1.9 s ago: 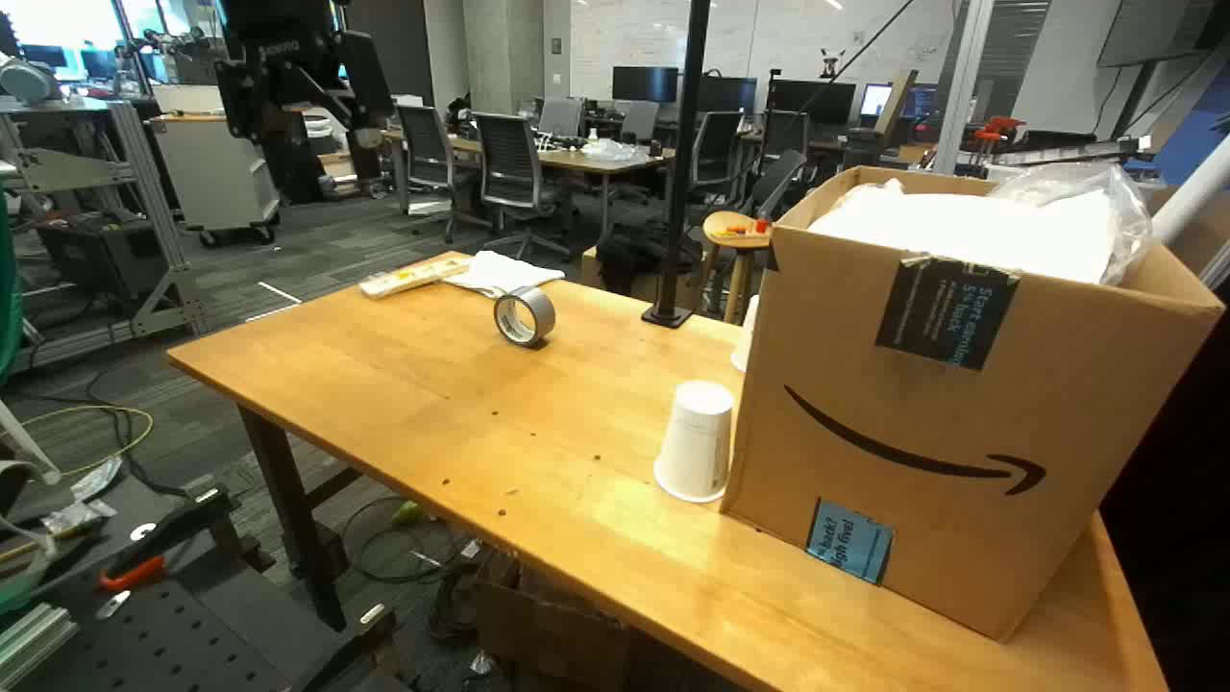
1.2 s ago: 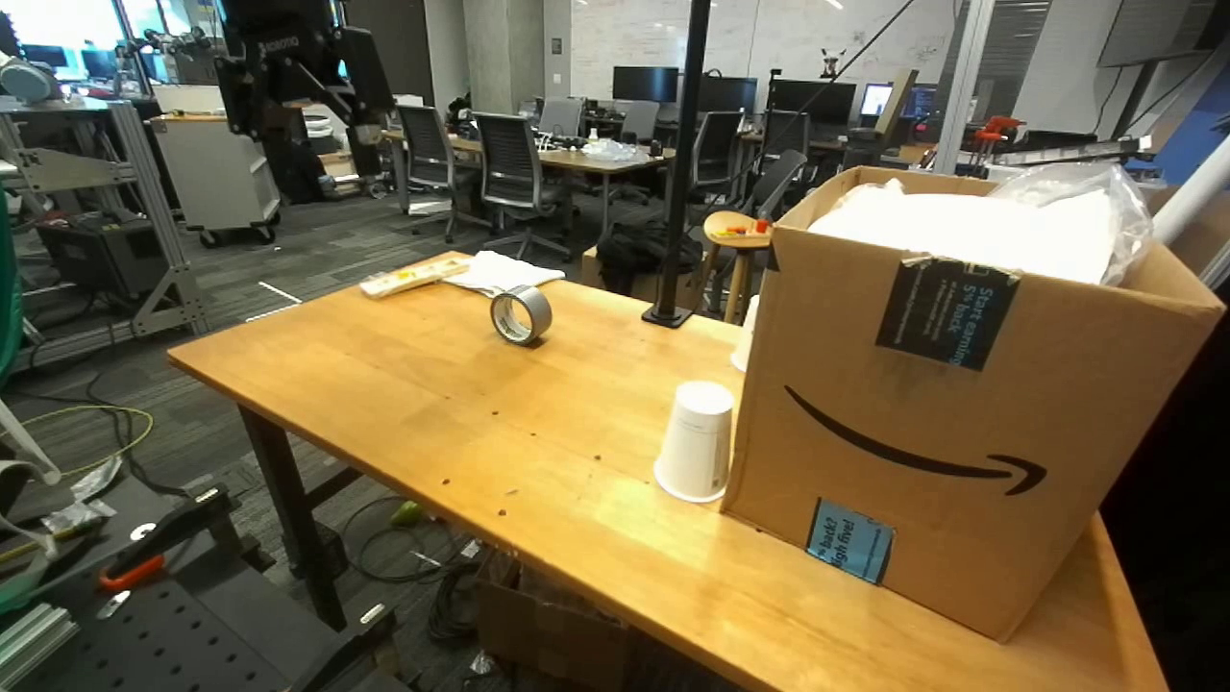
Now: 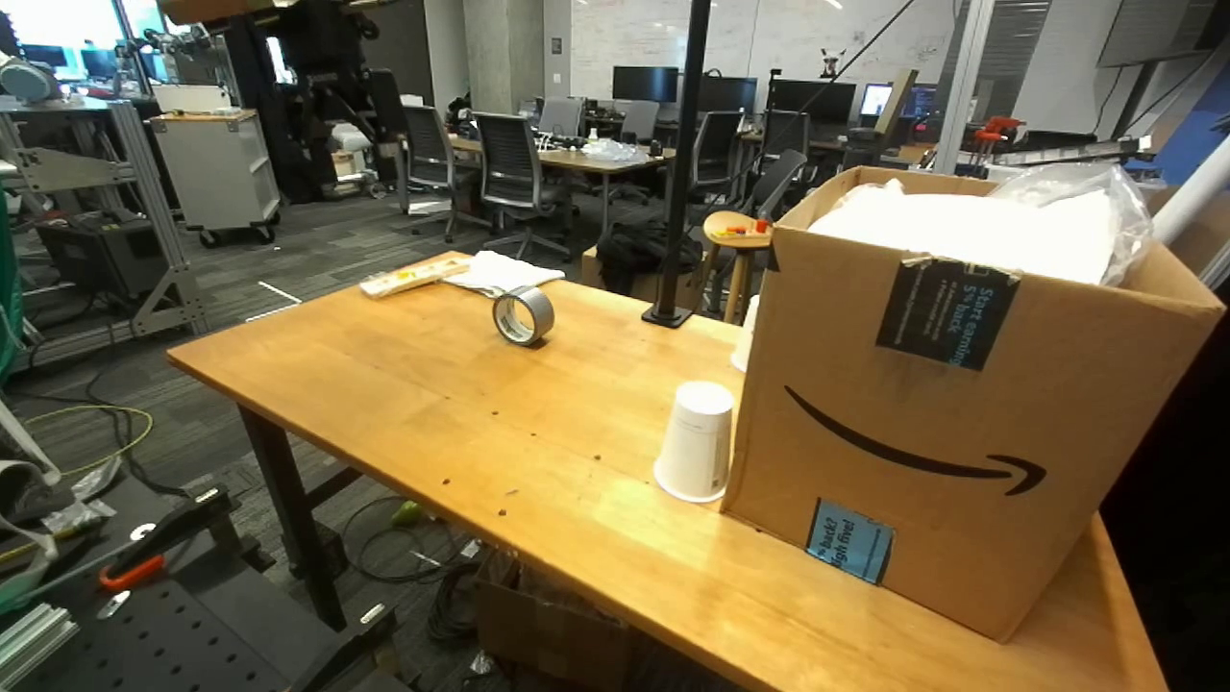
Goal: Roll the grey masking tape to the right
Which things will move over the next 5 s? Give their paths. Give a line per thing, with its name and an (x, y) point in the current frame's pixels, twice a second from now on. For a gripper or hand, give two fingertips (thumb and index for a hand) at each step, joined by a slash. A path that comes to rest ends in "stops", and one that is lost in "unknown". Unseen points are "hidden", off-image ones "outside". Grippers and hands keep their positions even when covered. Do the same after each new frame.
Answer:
grey tape roll: (523, 315) (523, 315) (523, 315) (523, 315) (523, 315) (523, 315) (523, 315) (531, 318) (540, 320) stops
human hand on the right: outside (16, 196)/(63, 211) (77, 227)/(119, 240) (82, 266)/(121, 280) (88, 304)/(123, 320) (87, 326)/(119, 343) (85, 332)/(117, 351) (83, 331)/(116, 349) (81, 329)/(114, 347) (74, 338)/(108, 356) (68, 346)/(103, 364)
human hand on the left: outside outside (12, 213)/(25, 229) (11, 220)/(25, 235) (10, 226)/(25, 241) (6, 232)/(20, 248) (9, 233)/(24, 250) (8, 234)/(23, 251) stops
gripper: (390, 180)/(333, 183) (409, 184)/(360, 181) (436, 190)/(389, 189) (454, 219)/(409, 218) (473, 259)/(430, 257) (488, 285)/(444, 281) (488, 299)/(445, 294) (499, 301)/(456, 297) (517, 304)/(474, 299) (509, 303)/(466, 298) (524, 308)/(481, 303)

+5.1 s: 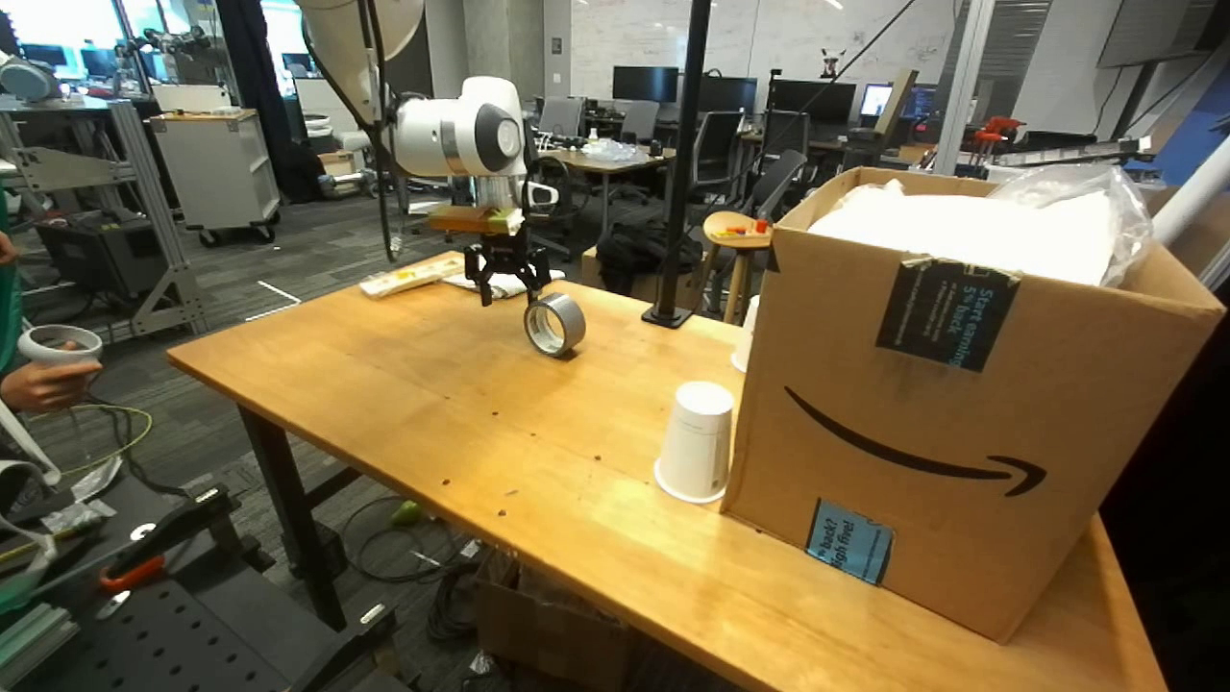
grey tape roll: (555, 325) (583, 335) (623, 350) (655, 361) (688, 372) (718, 382) (702, 377) (673, 368) (674, 369) (698, 376) (700, 377)
human hand on the right: (67, 346)/(102, 365) (62, 337)/(97, 356) (46, 346)/(81, 365) (34, 360)/(70, 380) (23, 374)/(58, 395) (12, 387)/(48, 410) (15, 402)/(51, 425) (40, 398)/(79, 420) (61, 395)/(101, 414) (78, 405)/(118, 426) (82, 424)/(121, 447)
gripper: (533, 310)/(489, 306) (535, 312)/(492, 308) (532, 317)/(488, 312) (542, 328)/(498, 323) (554, 338)/(510, 331) (579, 349)/(532, 341) (606, 359)/(556, 349) (612, 365)/(559, 355) (591, 354)/(539, 345) (600, 348)/(547, 340) (628, 352)/(574, 344)

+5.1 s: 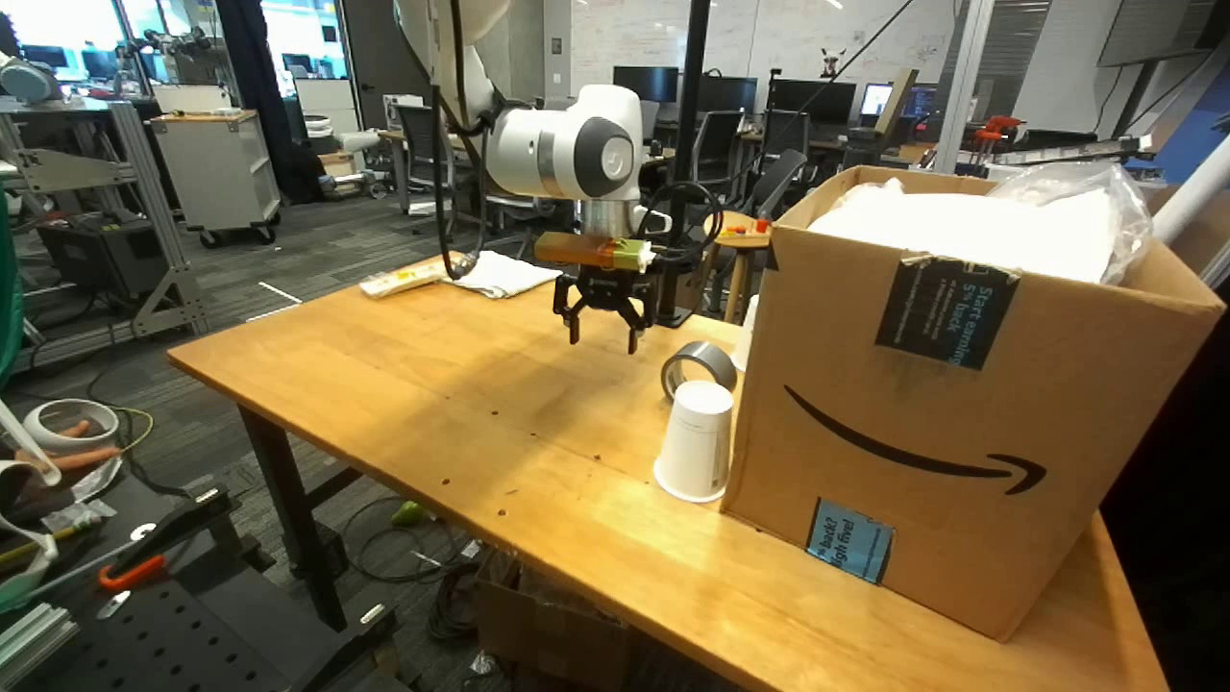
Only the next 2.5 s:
grey tape roll: (700, 377) (686, 372) (707, 379) (726, 385) (731, 387) (736, 388)
human hand on the right: (83, 427)/(121, 450) (88, 436)/(121, 457) (85, 433)/(120, 456) (63, 436)/(100, 463) outside outside
gripper: (631, 353)/(576, 345) (644, 370)/(589, 360) (670, 367)/(614, 358) (699, 373)/(641, 363) (697, 371)/(639, 361) (663, 345)/(607, 337)

